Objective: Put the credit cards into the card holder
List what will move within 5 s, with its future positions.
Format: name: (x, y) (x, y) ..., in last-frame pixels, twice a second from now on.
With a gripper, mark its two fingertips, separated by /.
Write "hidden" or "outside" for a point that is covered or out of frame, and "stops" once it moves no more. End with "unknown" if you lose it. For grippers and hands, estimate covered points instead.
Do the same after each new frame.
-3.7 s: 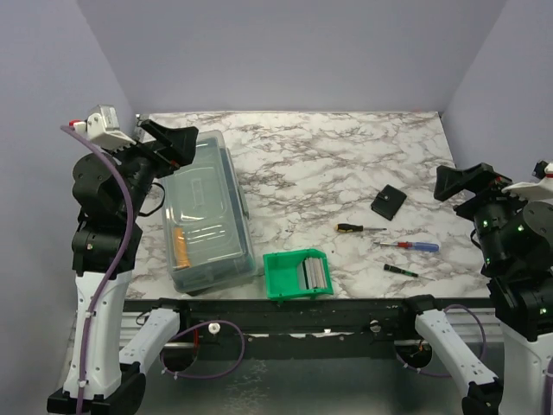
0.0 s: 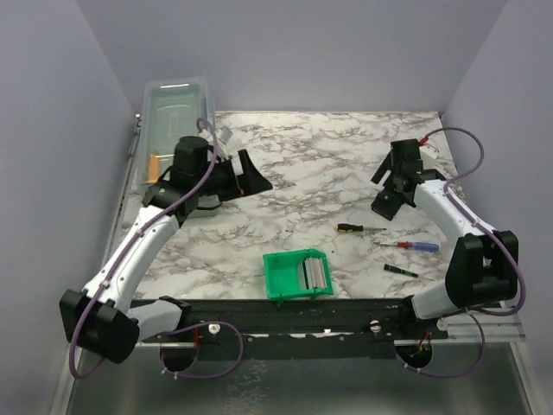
black card holder: (389, 202) (374, 201) (335, 199) (316, 201) (315, 202) (312, 202) stops
robot's left gripper: (249, 190)/(271, 185) (286, 211)/(310, 212) (286, 193)/(305, 191) (299, 195)/(309, 192) (300, 202)/(306, 200) (300, 200)/(303, 199) (294, 200)/(306, 197) (299, 193)/(311, 192) (297, 196)/(312, 196) (303, 195)/(306, 195) (291, 197)/(291, 197)
robot's right gripper: (382, 181)/(407, 197) (386, 193)/(403, 205) (339, 192)/(347, 194) (327, 187)/(337, 192) (321, 197)/(328, 203) (318, 202)/(321, 205) (318, 200)/(318, 200) (319, 200)/(319, 200) (320, 200)/(320, 200) (320, 200)/(320, 200) (316, 201)/(316, 201)

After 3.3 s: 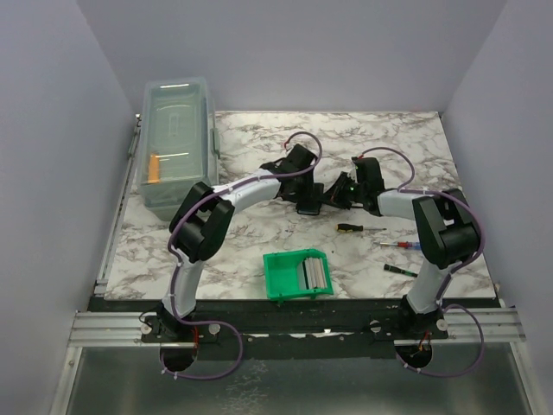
robot's left gripper: (298, 198)/(311, 197) (300, 195)/(310, 195) (302, 197)/(310, 197) (294, 197)/(294, 197) (293, 201)/(306, 200) (298, 198)/(308, 198) (300, 196)/(300, 196) (290, 196)/(290, 196) (298, 186)/(298, 186) stops
robot's right gripper: (319, 200)/(319, 200) (320, 200)/(320, 200) (320, 200)/(320, 200) (317, 202)/(317, 202) (315, 201)/(315, 201) (316, 201)/(316, 201) (315, 201)/(315, 201) (314, 197)/(322, 200) (306, 202)/(325, 202) (301, 198)/(319, 197) (299, 198)/(315, 198)

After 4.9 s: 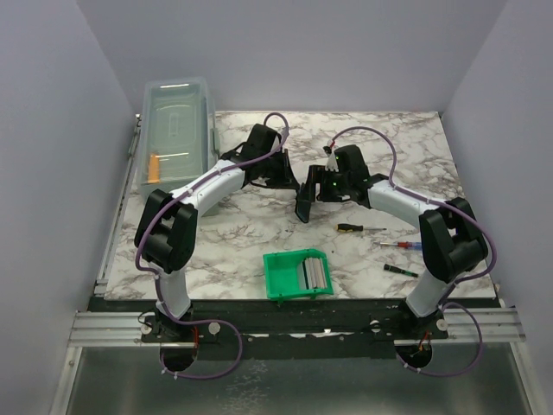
robot's left gripper: (299, 187)/(299, 187) (297, 186)/(297, 186) (290, 190)/(290, 190) (277, 196)/(297, 194) (280, 201)/(298, 200) (279, 203)/(290, 202) (280, 203)/(290, 202) (287, 203)/(297, 202) (275, 199)/(297, 195) (277, 205)/(298, 199) (285, 207)/(302, 200)
robot's right gripper: (299, 198)/(316, 198) (304, 200)/(313, 201) (309, 202)/(312, 202) (309, 204)/(311, 204) (309, 203)/(313, 204) (313, 207)/(327, 208) (306, 196)/(321, 196) (300, 203)/(313, 204) (311, 201)/(313, 202) stops

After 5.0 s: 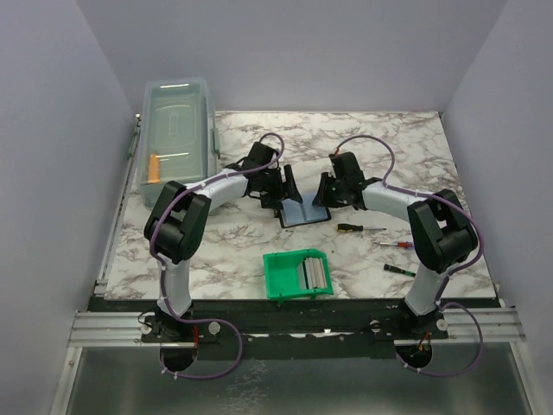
robot's left gripper: (284, 207)/(302, 200) (305, 197)/(320, 192) (310, 200)/(326, 194) (292, 194)/(308, 187) (286, 208)/(296, 203) (286, 207)/(295, 204) (286, 207)/(294, 204) (286, 208)/(293, 205) (285, 208)/(292, 205) (286, 208)/(292, 206) (297, 203)/(301, 202)
robot's right gripper: (313, 203)/(316, 204) (326, 201)/(331, 201) (320, 200)/(325, 201) (312, 207)/(313, 207) (314, 205)/(320, 206) (315, 205)/(324, 207) (311, 206)/(320, 208) (322, 203)/(333, 205) (311, 201)/(332, 199) (304, 204)/(320, 204) (303, 205)/(318, 206)

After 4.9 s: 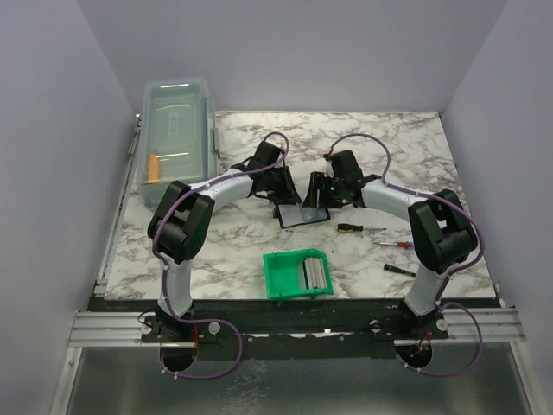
robot's left gripper: (296, 203)/(300, 201) (296, 209)/(298, 208) (276, 204)/(279, 202) (279, 204)/(282, 203) (276, 213)/(277, 213) stops
robot's right gripper: (304, 205)/(319, 206) (296, 205)/(309, 207) (288, 204)/(299, 207) (300, 201)/(314, 204) (296, 204)/(309, 207) (289, 205)/(303, 209) (302, 203)/(316, 206) (301, 206)/(315, 209) (288, 207)/(299, 212) (281, 205)/(292, 209) (298, 198)/(314, 202)

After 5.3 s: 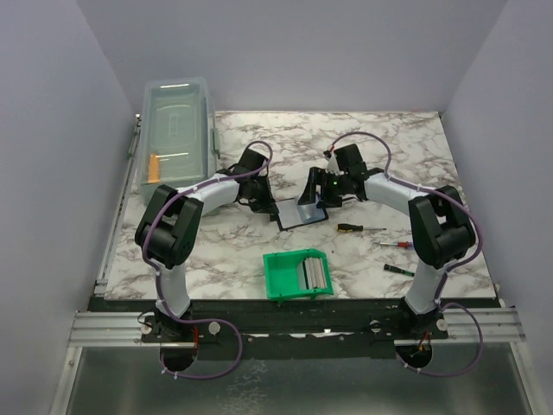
robot's left gripper: (278, 211)/(278, 211) (278, 213)/(278, 213) (278, 213)/(278, 213) (274, 211)/(274, 211) (270, 189)/(271, 189) (284, 202)/(284, 202) (277, 214)/(277, 214) (277, 201)/(277, 201) (272, 197)/(277, 196) (263, 221)/(285, 217) (265, 218)/(274, 215)
robot's right gripper: (300, 203)/(316, 206) (289, 206)/(303, 210) (281, 208)/(292, 214) (278, 207)/(286, 215) (277, 212)/(283, 217) (281, 216)/(286, 220) (292, 207)/(297, 210) (293, 202)/(299, 204) (299, 197)/(312, 200) (308, 216)/(323, 220) (303, 214)/(310, 217)

